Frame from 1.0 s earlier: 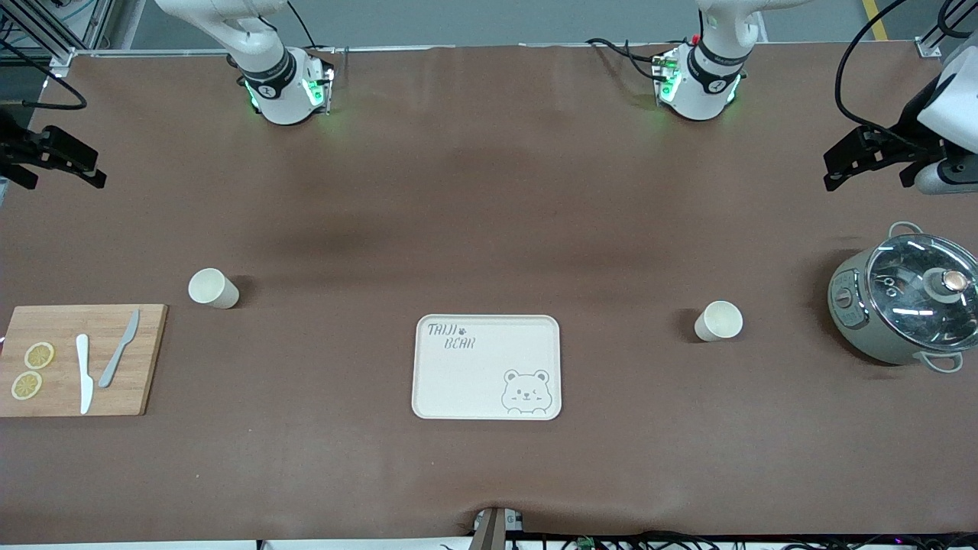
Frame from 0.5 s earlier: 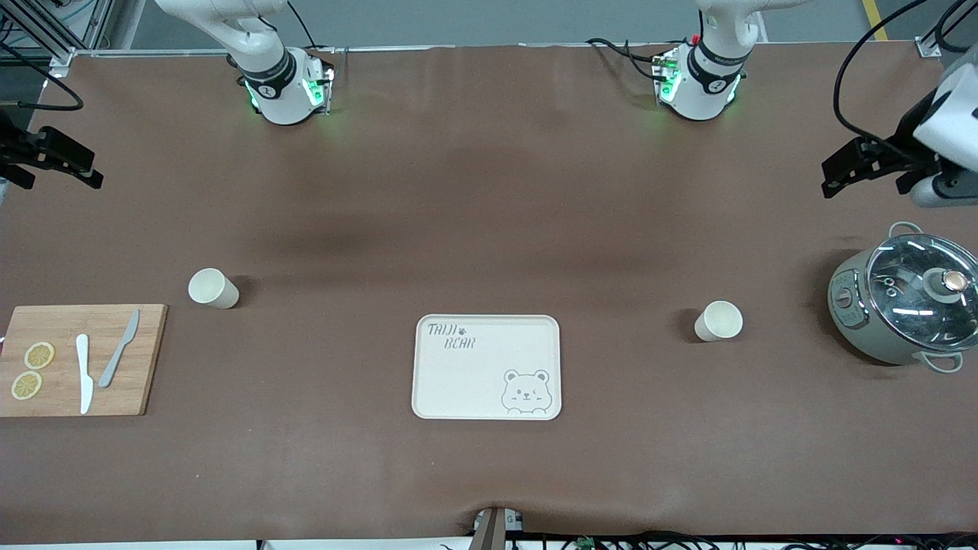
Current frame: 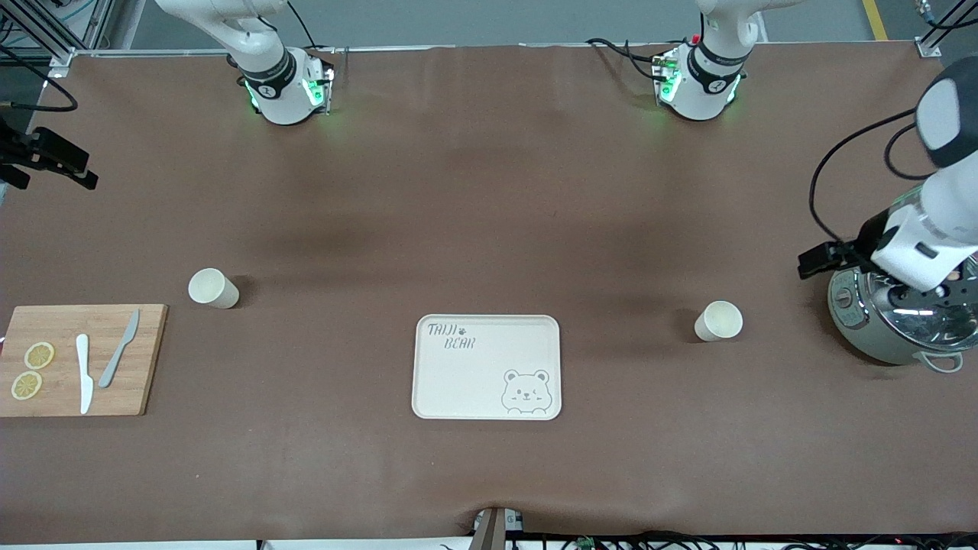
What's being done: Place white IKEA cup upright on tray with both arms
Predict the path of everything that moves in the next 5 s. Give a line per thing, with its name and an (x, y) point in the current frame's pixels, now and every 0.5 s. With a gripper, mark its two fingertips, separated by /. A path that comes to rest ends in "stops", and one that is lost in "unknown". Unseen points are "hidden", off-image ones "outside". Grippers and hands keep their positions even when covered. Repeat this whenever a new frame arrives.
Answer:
white cup: (718, 321) (718, 321) (718, 321) (718, 321) (711, 324) (685, 330) (634, 331) (584, 331) (533, 332) stops
white cup: (214, 289) (214, 289) (214, 289) (214, 289) (214, 289) (214, 289) (214, 289) (214, 289) (214, 289) (237, 298) (261, 308)
robot's left gripper: (803, 273)/(858, 268) (754, 303)/(801, 300) (724, 316)/(757, 314) (725, 317)/(738, 316) (726, 322)/(728, 322) (703, 331)/(705, 331) (629, 330)/(630, 330) (559, 331)/(560, 330) (546, 330)/(548, 330) (541, 337)/(561, 333) (553, 343)/(597, 333)
robot's right gripper: (30, 184)/(93, 184) (42, 214)/(103, 215) (58, 234)/(114, 235) (85, 258)/(138, 260) (119, 271)/(165, 274) (141, 272)/(183, 277) (158, 273)/(197, 277) (178, 279)/(204, 282) (196, 285)/(200, 286) (193, 287)/(194, 287) (221, 299)/(222, 300)

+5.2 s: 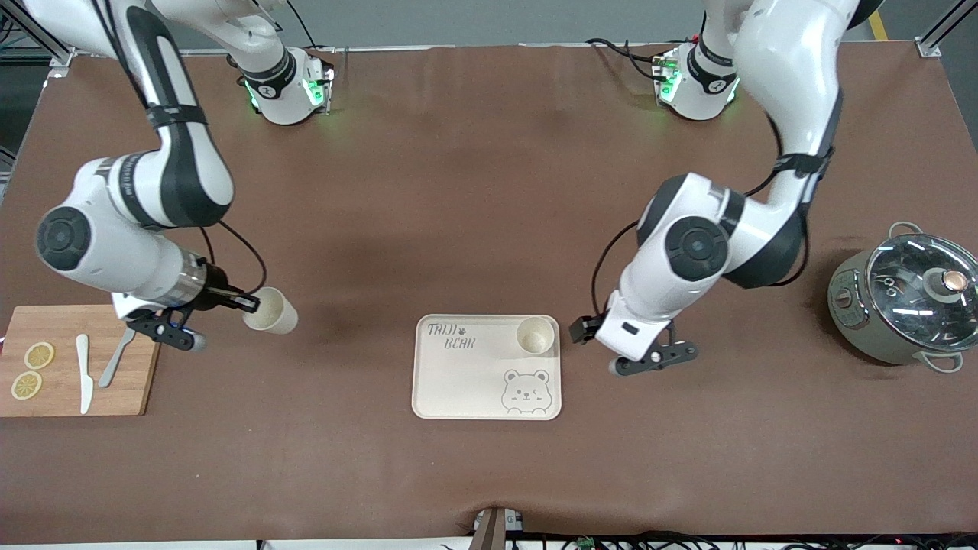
white cup: (271, 312) (359, 336) (409, 339) (439, 340) stops
robot's left gripper: (583, 339)/(629, 328) (669, 315)/(723, 312) (745, 261)/(805, 265) (773, 231)/(835, 233) (813, 213)/(880, 213) (807, 219)/(873, 224) (818, 221)/(882, 225) (822, 220)/(886, 224) (820, 212)/(885, 216) stops
robot's right gripper: (256, 306)/(257, 306) (348, 325)/(348, 326) (408, 329)/(409, 330) (433, 333)/(433, 334) (427, 328)/(440, 343) (405, 325)/(432, 359) (317, 296)/(346, 335) (214, 272)/(250, 308) (99, 258)/(143, 281) (58, 215)/(110, 227) (68, 177)/(124, 179)

